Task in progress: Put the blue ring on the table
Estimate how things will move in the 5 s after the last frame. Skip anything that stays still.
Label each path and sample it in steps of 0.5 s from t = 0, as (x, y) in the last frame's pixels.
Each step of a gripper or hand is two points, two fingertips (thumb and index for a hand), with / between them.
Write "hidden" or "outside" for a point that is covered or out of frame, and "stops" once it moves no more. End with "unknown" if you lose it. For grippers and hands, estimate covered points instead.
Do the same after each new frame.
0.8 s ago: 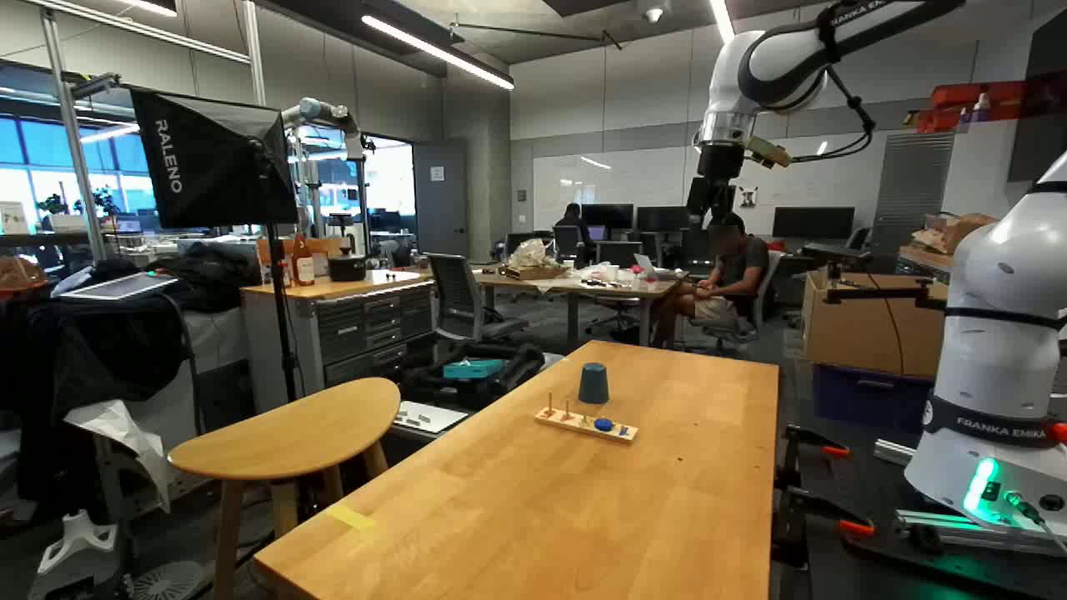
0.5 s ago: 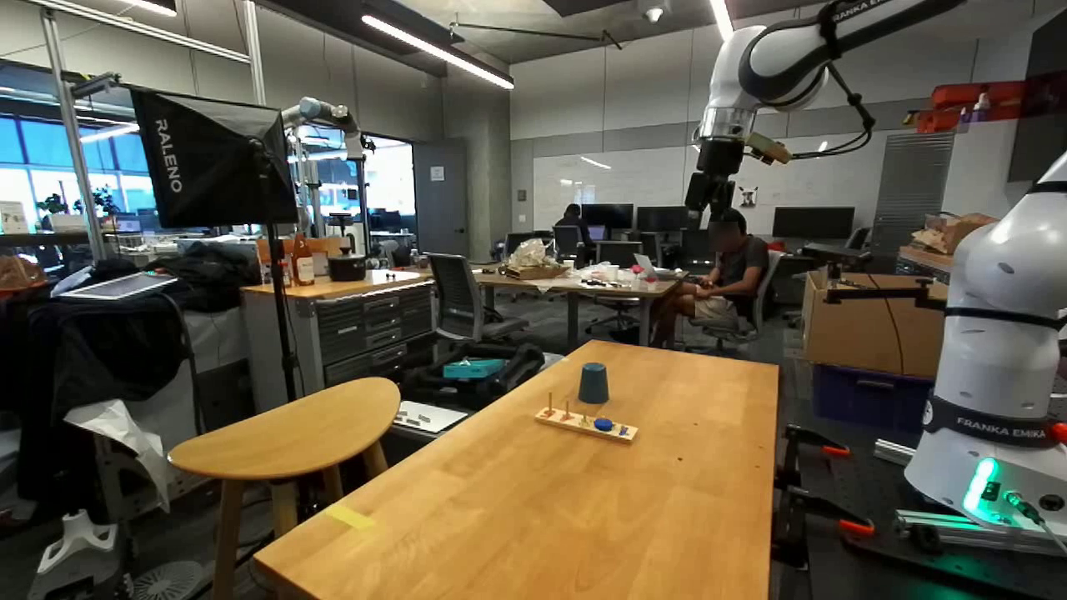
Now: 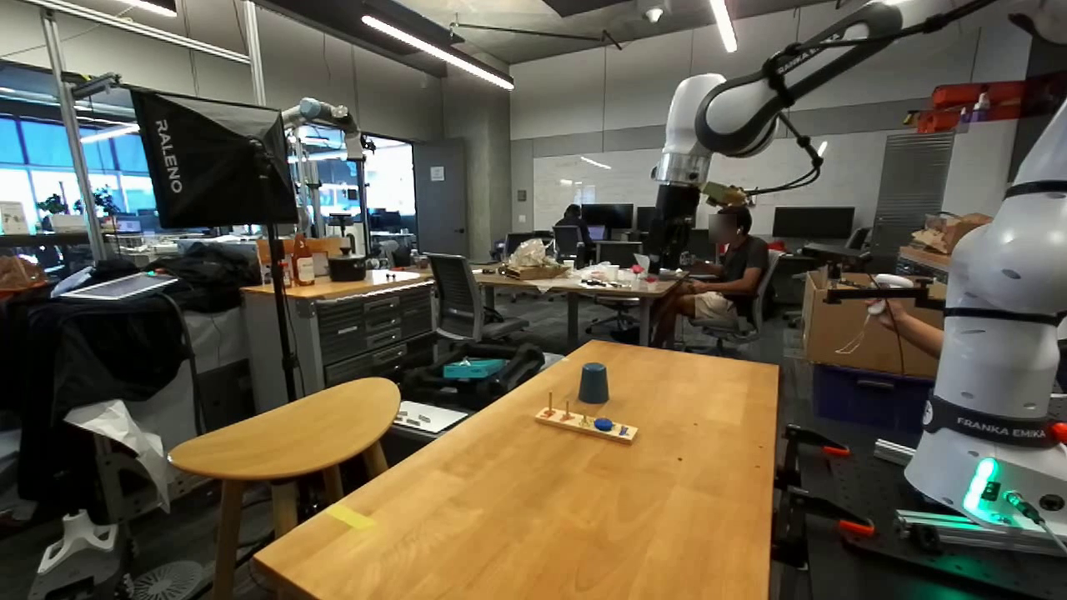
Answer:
human hand: (882, 298)/(869, 308) (871, 310)/(857, 321) (863, 323)/(848, 335) (870, 341)/(855, 351) (869, 350)/(854, 359) (864, 352)/(849, 362) (862, 350)/(847, 360) (861, 352)/(846, 362) (860, 355)/(844, 365) (866, 345)/(851, 355) (880, 319)/(867, 329)
gripper: (671, 269)/(655, 274) (619, 328)/(602, 338) (597, 362)/(581, 375) (602, 384)/(586, 400) (616, 395)/(599, 413) (619, 401)/(600, 419) (616, 404)/(596, 421) (611, 407)/(591, 425) (613, 407)/(592, 425) (613, 413)/(595, 430) (609, 420)/(600, 429)

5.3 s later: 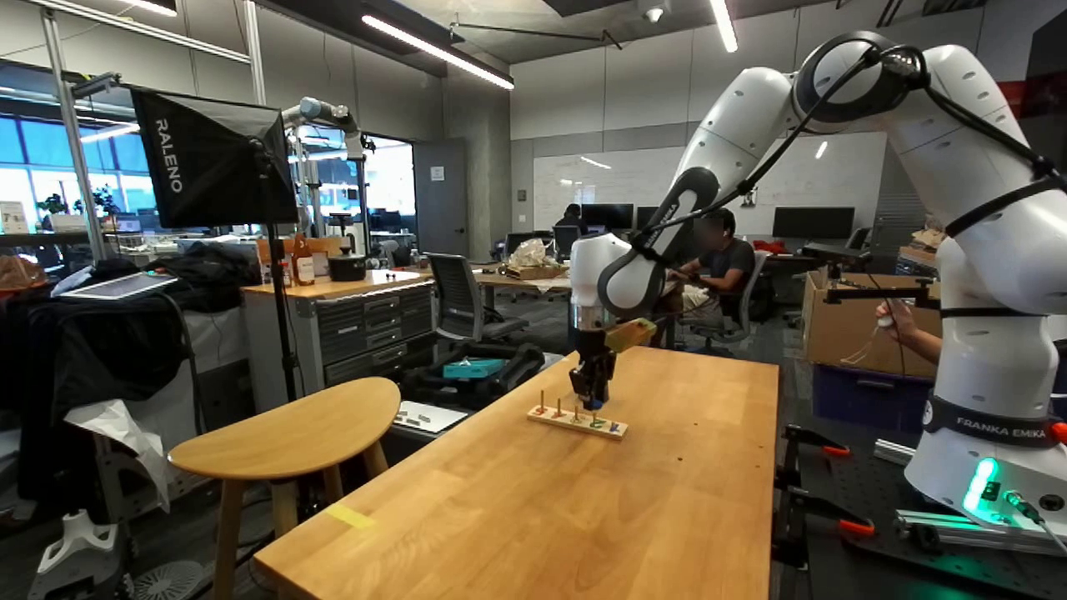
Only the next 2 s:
blue ring: (594, 403) (617, 395) (636, 395) (642, 413) (642, 417)
human hand: (890, 302)/(877, 312) (891, 333)/(877, 343) (893, 342)/(879, 352) (906, 295)/(893, 305) (927, 272)/(915, 280)
gripper: (600, 403)/(590, 410) (609, 358)/(598, 363) (646, 394)/(636, 401) (640, 375)/(622, 386) (631, 299)/(615, 307)

